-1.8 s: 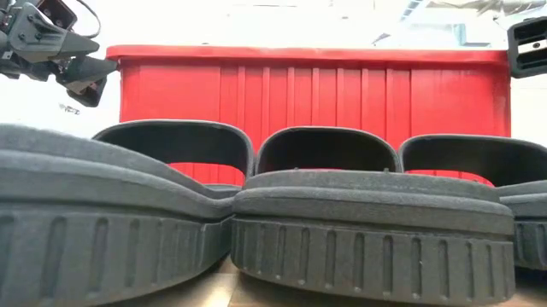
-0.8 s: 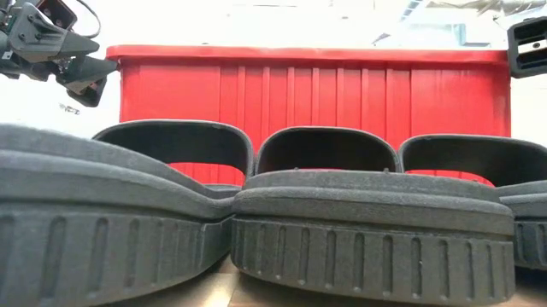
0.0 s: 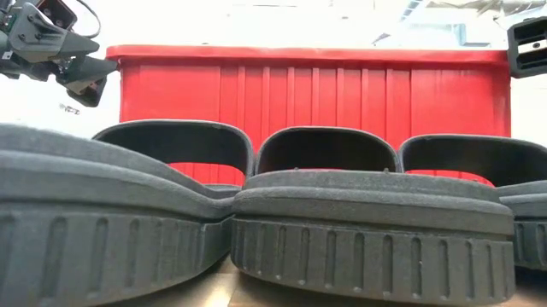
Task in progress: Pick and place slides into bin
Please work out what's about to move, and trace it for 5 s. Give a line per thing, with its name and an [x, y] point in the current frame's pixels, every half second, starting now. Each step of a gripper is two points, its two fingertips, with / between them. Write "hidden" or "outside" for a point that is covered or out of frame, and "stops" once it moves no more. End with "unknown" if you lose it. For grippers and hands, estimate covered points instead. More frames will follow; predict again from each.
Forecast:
robot's left gripper: [114, 67]/[97, 52] [116, 67]/[99, 52] [117, 70]/[104, 49] [90, 63]/[75, 34] outside outside outside outside [22, 44]/outside [16, 37]/outside [16, 82]/outside

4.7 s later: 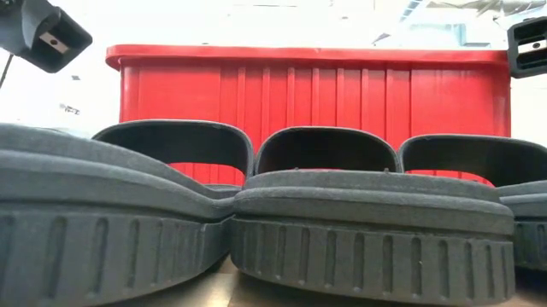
black slide sandal: [26, 177] [26, 177] [28, 176] [29, 175] [29, 175] [29, 174] [28, 170] [27, 165] stops
robot's left gripper: [21, 47]/outside [15, 106]/outside [39, 131]/outside [24, 134]/outside [10, 135]/outside [19, 137]/outside [16, 151]/outside outside outside outside outside

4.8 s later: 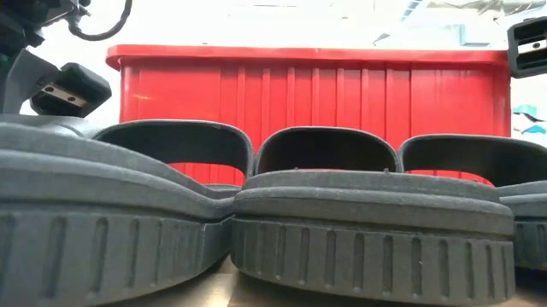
black slide sandal: [26, 162] [26, 162] [34, 113] [43, 36] [51, 4] hidden hidden [242, 34] hidden hidden hidden
robot's left gripper: outside outside outside outside outside outside outside [229, 29]/[229, 29] [245, 79]/[245, 79] [248, 120]/[248, 120] [249, 124]/[249, 124]

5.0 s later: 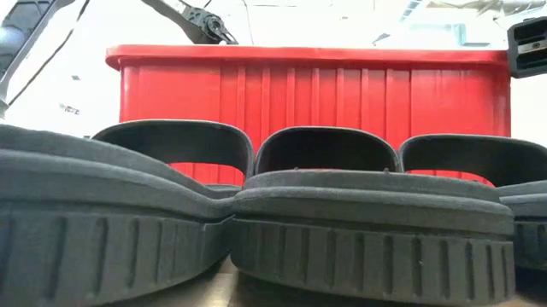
robot's left gripper: [249, 124]/[249, 124] [250, 126]/[250, 126] [251, 129]/[249, 128] [254, 130]/[248, 126] [251, 133]/[246, 129] [252, 100]/[249, 99] outside outside outside outside outside

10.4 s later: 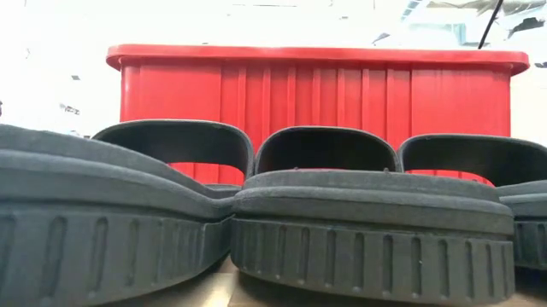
black slide sandal: [366, 218] [366, 218] [366, 218] [366, 218] [365, 227] [365, 232] [365, 232] [392, 218] [442, 168] [451, 114] [448, 104]
black slide sandal: [494, 196] [494, 196] [494, 196] [494, 196] [494, 196] [494, 196] [496, 196] [505, 195] [514, 194] stops
robot's right gripper: outside outside outside outside/[393, 90] outside/[414, 226] [466, 282]/[367, 244] outside [507, 269]/[506, 269] outside outside outside

